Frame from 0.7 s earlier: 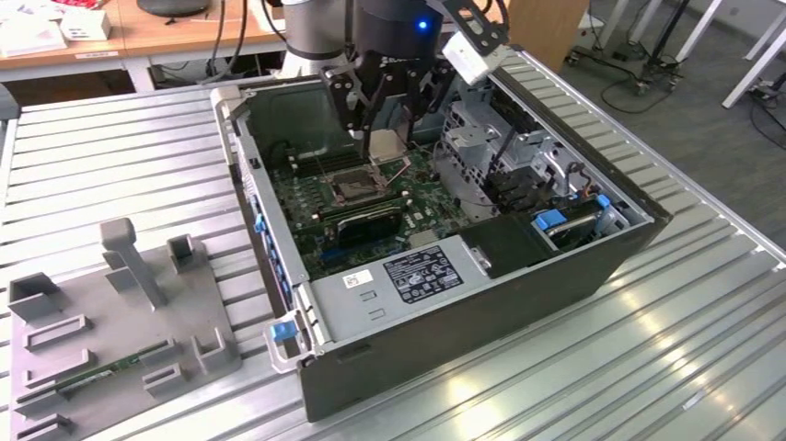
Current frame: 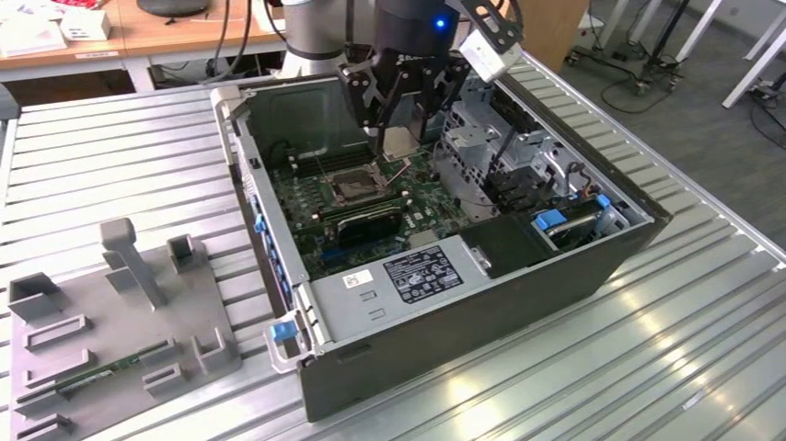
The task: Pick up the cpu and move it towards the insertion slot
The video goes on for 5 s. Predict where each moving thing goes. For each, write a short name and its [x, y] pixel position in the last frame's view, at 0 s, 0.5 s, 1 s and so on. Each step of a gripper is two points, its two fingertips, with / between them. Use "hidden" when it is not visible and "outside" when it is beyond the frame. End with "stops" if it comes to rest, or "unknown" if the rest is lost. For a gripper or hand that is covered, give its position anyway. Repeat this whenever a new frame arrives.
square silver CPU: [399, 141] [399, 141] [398, 140] [395, 137] [392, 134] [389, 130] [384, 125] [378, 120] [374, 115] [369, 111] [366, 107]
black two-finger gripper: [378, 149]/[421, 137] [378, 149]/[421, 137] [377, 148]/[420, 136] [374, 145]/[416, 134] [371, 141]/[413, 131] [368, 138]/[410, 129] [364, 132]/[404, 124] [360, 126]/[398, 119] [355, 122]/[393, 115] [351, 118]/[389, 111] [348, 114]/[384, 107]

